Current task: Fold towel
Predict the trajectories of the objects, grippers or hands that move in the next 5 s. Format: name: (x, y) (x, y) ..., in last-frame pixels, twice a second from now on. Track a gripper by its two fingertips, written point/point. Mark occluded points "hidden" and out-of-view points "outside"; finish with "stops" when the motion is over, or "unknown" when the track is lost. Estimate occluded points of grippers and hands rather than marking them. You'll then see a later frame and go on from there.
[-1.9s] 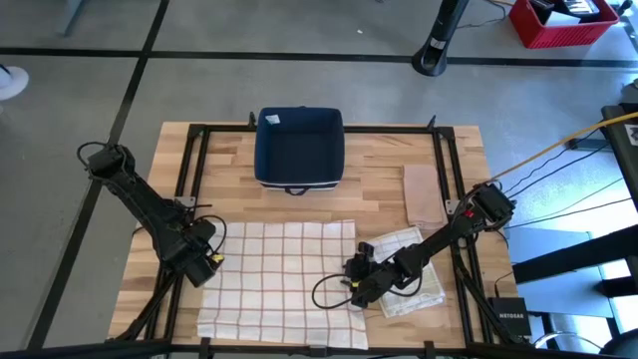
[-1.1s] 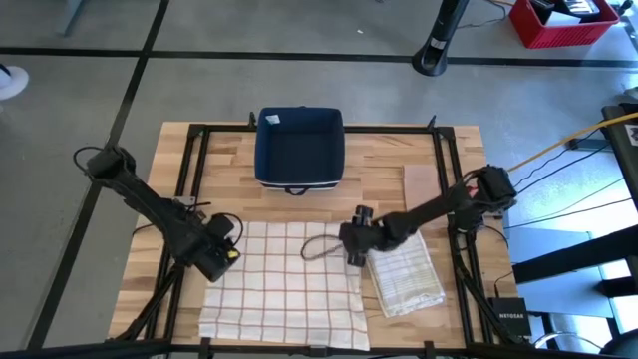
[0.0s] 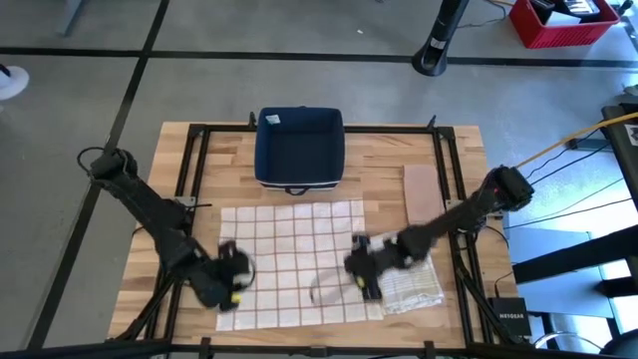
white towel with red checks: (296, 264) (296, 264) (296, 264) (296, 264) (296, 267) (295, 266) (295, 261) (294, 252) (292, 236) (293, 234) (291, 218)
robot's left gripper: (250, 273)/(251, 282) (240, 331)/(238, 341) (235, 321)/(236, 330) (235, 319)/(235, 329) (235, 323)/(235, 324) (231, 323)/(231, 323) (227, 273)/(227, 274) (235, 214)/(235, 214) (217, 157)/(217, 157) (222, 173)/(222, 173) (215, 148)/(215, 148)
robot's right gripper: (349, 280)/(347, 265) (359, 317)/(355, 301) (358, 314)/(354, 299) (359, 323)/(354, 308) (355, 317)/(354, 316) (351, 315)/(351, 314) (352, 273)/(352, 273) (350, 201)/(350, 200) (343, 157)/(343, 156) (356, 160)/(356, 160) (344, 131)/(345, 131)

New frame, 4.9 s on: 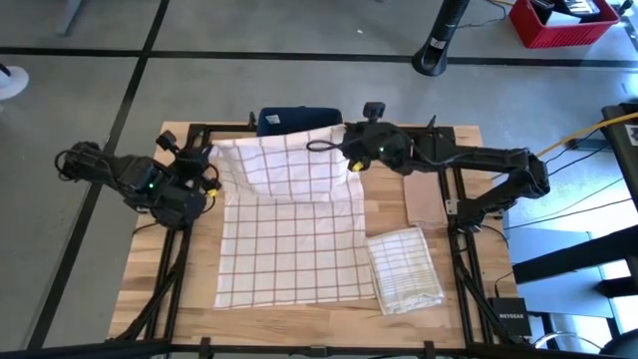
white towel with red checks: (291, 218) (289, 215) (287, 209) (294, 236) (293, 244) (294, 248) (295, 251) (295, 258) (295, 268) (295, 272) (294, 276)
robot's left gripper: (212, 143)/(213, 143) (207, 133)/(207, 133) (202, 127)/(203, 128) (224, 199)/(224, 199) (226, 244)/(226, 245) (229, 261)/(229, 262) (227, 274)/(227, 274) (226, 290)/(226, 290) (230, 312)/(230, 312) (229, 321)/(229, 322) (229, 320)/(229, 322)
robot's right gripper: (346, 126)/(346, 125) (346, 122)/(346, 121) (348, 106)/(348, 105) (354, 178)/(354, 177) (355, 239)/(355, 238) (354, 261)/(354, 260) (353, 286)/(353, 285) (359, 295)/(359, 295) (361, 300)/(361, 299) (365, 305)/(365, 305) (366, 313)/(365, 310)

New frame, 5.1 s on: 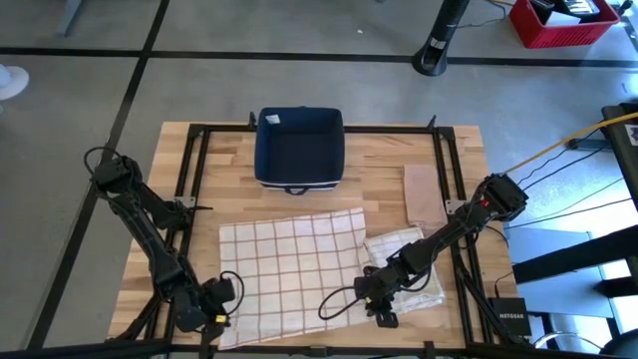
white towel with red checks: (294, 277) (291, 272) (288, 267) (281, 266) (274, 266) stops
robot's left gripper: (228, 321)/(229, 326) (242, 298)/(244, 307) (227, 264)/(229, 272) (232, 282)/(234, 290) (228, 328)/(228, 338) (224, 314)/(224, 324) (205, 309)/(206, 319) (202, 303)/(204, 312) (203, 307)/(203, 308) stops
robot's right gripper: (367, 315)/(366, 310) (353, 305)/(350, 294) (340, 287)/(339, 275) (339, 304)/(337, 286) (337, 338)/(334, 320) (332, 342)/(330, 324) (334, 331)/(333, 314) (342, 331)/(342, 314) (339, 328)/(337, 311) (339, 321)/(338, 306) (342, 310)/(342, 309)

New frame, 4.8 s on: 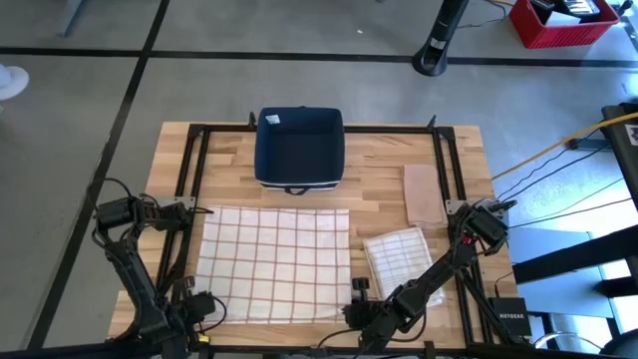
white towel with red checks: (274, 266) (273, 275) (272, 284) (269, 291) (263, 295) (266, 295) (268, 295) (268, 295) (276, 289) (274, 286) (285, 274)
robot's left gripper: (204, 308)/(204, 308) (207, 337)/(207, 337) (192, 343)/(192, 343) (184, 313)/(184, 313) (163, 352)/(163, 352) (174, 340)/(174, 340) (172, 335)/(175, 345) (224, 307)/(227, 318) (226, 251)/(232, 258) (220, 244)/(226, 251) (231, 236)/(236, 243)
robot's right gripper: (343, 311)/(343, 310) (341, 316)/(341, 316) (348, 316)/(348, 316) (343, 311)/(343, 311) (348, 325)/(348, 325) (350, 327)/(350, 327) (356, 335)/(355, 326) (329, 305)/(330, 292) (326, 260)/(328, 250) (335, 252)/(337, 241) (337, 230)/(340, 220)

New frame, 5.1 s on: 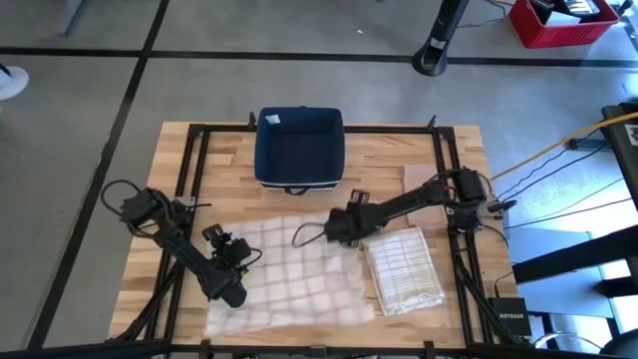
white towel with red checks: (288, 271) (296, 257) (296, 256) (296, 256) (296, 256) (295, 258) (294, 263) (290, 268) (284, 271) stops
robot's left gripper: (232, 234)/(237, 241) (241, 242)/(245, 251) (243, 288)/(247, 298) (241, 315)/(243, 325) (245, 295)/(249, 305) (242, 307)/(245, 317) (225, 324)/(228, 333) (235, 312)/(238, 321) (223, 316)/(226, 326) (227, 328)/(227, 339) (224, 329)/(224, 340)
robot's right gripper: (347, 219)/(350, 210) (352, 234)/(354, 224) (348, 295)/(348, 283) (341, 312)/(341, 301) (338, 312)/(338, 301) (338, 312)/(339, 301) (338, 312)/(339, 301) (338, 312)/(339, 301) (341, 316)/(341, 305) (348, 327)/(347, 315) (344, 322)/(342, 309)

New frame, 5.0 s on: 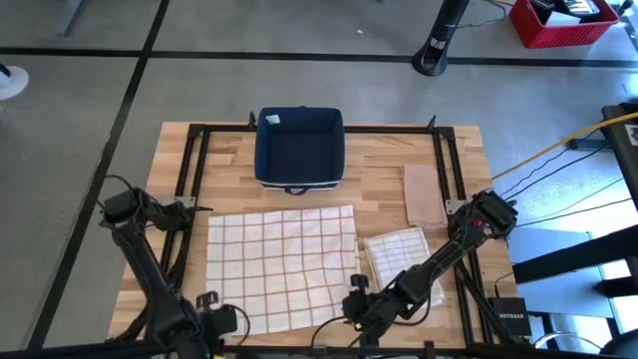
robot's left gripper: (224, 329)/(224, 340) (215, 332)/(215, 337) (218, 325)/(220, 333) (219, 329)/(221, 342) (223, 326)/(224, 328) (224, 328)/(224, 329) (225, 328)/(225, 329) (224, 328)/(224, 329) (226, 308)/(227, 308) (239, 257)/(239, 257) (217, 215)/(217, 215)
robot's right gripper: (344, 322)/(342, 309) (341, 320)/(341, 308) (340, 317)/(341, 305) (342, 314)/(342, 302) (353, 329)/(352, 317) (362, 323)/(360, 312) (360, 310)/(359, 306) (357, 308)/(357, 308) (351, 282)/(351, 282) (351, 218)/(351, 218) (356, 172)/(356, 172)

